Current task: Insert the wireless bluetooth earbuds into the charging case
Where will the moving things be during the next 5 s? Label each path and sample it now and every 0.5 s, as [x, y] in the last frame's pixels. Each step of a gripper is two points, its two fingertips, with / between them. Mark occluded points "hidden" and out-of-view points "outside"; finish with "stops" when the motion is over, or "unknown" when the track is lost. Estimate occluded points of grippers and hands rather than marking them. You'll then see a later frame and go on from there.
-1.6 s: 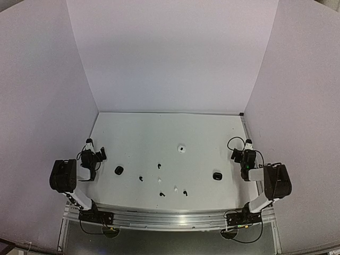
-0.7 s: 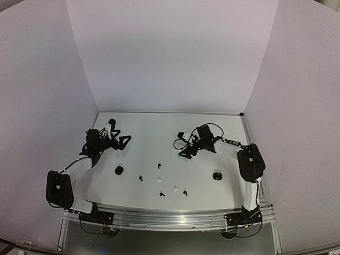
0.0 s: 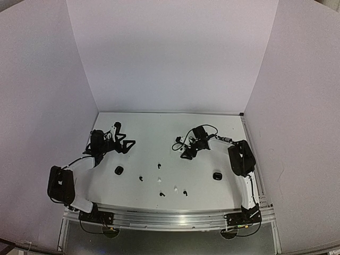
white charging case: [182, 149] [181, 149] [172, 143] [147, 127] [142, 128] [141, 129] [141, 129] [141, 132] stops
left gripper: [126, 135]/[135, 141] [127, 133]/[136, 139] [129, 130]/[136, 137] [134, 127]/[136, 135] [138, 129]/[139, 135] [139, 130]/[140, 133] [139, 130]/[140, 133] [139, 132]/[141, 135] stops
right gripper: [181, 157]/[184, 145] [179, 153]/[182, 145] [170, 146]/[172, 139] [146, 133]/[148, 122] [142, 133]/[144, 122] [140, 134]/[142, 123] [140, 136]/[142, 124] [139, 141]/[144, 124] [144, 131]/[147, 122] [141, 135]/[144, 128] [142, 135]/[144, 130]

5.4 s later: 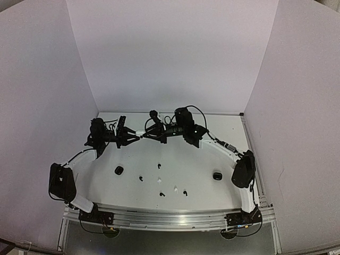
white charging case: [141, 133] [141, 134] [142, 136] [142, 137] [142, 137] [141, 137] [138, 136] [136, 138] stops
left gripper: [139, 133]/[140, 138] [139, 134]/[141, 139] [140, 135]/[141, 141] [140, 136]/[141, 141] [140, 137]/[141, 142] [138, 137]/[140, 142] [135, 138]/[138, 142] [134, 140]/[137, 143] stops
right gripper: [142, 135]/[144, 131] [140, 134]/[142, 129] [140, 132]/[143, 126] [140, 132]/[143, 125] [138, 132]/[144, 123] [153, 126]/[158, 122] [168, 156]/[172, 153] [170, 184]/[176, 181] [173, 190]/[179, 187] [174, 189]/[176, 187] [166, 180]/[169, 179]

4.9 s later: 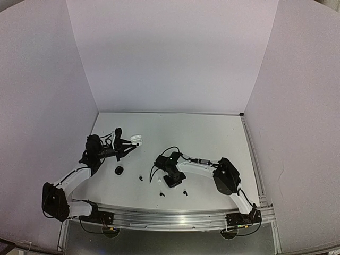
white charging case: [137, 140] [134, 137] [132, 133] stops
left gripper: [134, 142]/[137, 146] [132, 139]/[135, 143] [130, 135]/[134, 139] stops
right gripper: [171, 188]/[174, 186] [154, 161]/[157, 159] [137, 134]/[139, 131] [133, 129]/[135, 126] [131, 131]/[134, 128] stops

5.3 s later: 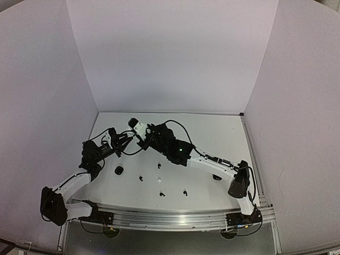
white charging case: [131, 132] [130, 132] [130, 132] [130, 131] [128, 129] [126, 128] [120, 132] [114, 141] [113, 144] [114, 144] [115, 145]
white earbud: [131, 133] [131, 133] [131, 133] hidden hidden [128, 128] [121, 132] [116, 141] [115, 143] [116, 144] [117, 145]
left gripper: [129, 133]/[133, 138] [129, 133]/[132, 137] [129, 133]/[132, 137] [129, 133]/[132, 137] [127, 131]/[131, 135] [125, 131]/[129, 134] [118, 136]/[123, 138] [112, 145]/[118, 147] [111, 148]/[117, 149] [113, 149]/[118, 150] [114, 149]/[119, 151]
right gripper: [131, 132]/[133, 130] [131, 131]/[133, 129] [131, 131]/[133, 129] [129, 132]/[131, 129] [127, 131]/[131, 127] [138, 133]/[141, 132] [156, 160]/[160, 159] [154, 174]/[160, 173] [155, 178]/[161, 177] stops

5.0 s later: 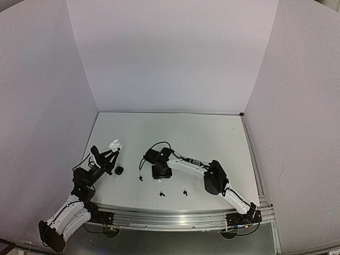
white earbud: [159, 180] [159, 180] hidden hidden hidden hidden hidden [113, 130] [108, 139] hidden hidden
right gripper: [155, 179]/[161, 178] [155, 182]/[161, 180] [156, 182]/[160, 181] [156, 182]/[160, 181] [156, 181]/[160, 181] [156, 178]/[159, 178] [138, 152]/[142, 150] [113, 131]/[117, 127] [108, 140]/[111, 136] [109, 144]/[112, 140] [110, 142]/[113, 138]

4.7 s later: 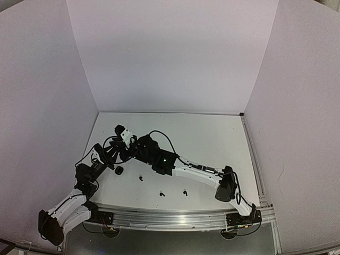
right gripper: [109, 143]/[112, 139] [111, 141]/[114, 137] [112, 143]/[115, 139] [113, 143]/[116, 140] [114, 144]/[117, 140] [116, 145]/[117, 141] [116, 147]/[118, 141] [116, 147]/[118, 141] [116, 147]/[118, 140] [114, 147]/[119, 137] [114, 146]/[119, 137]

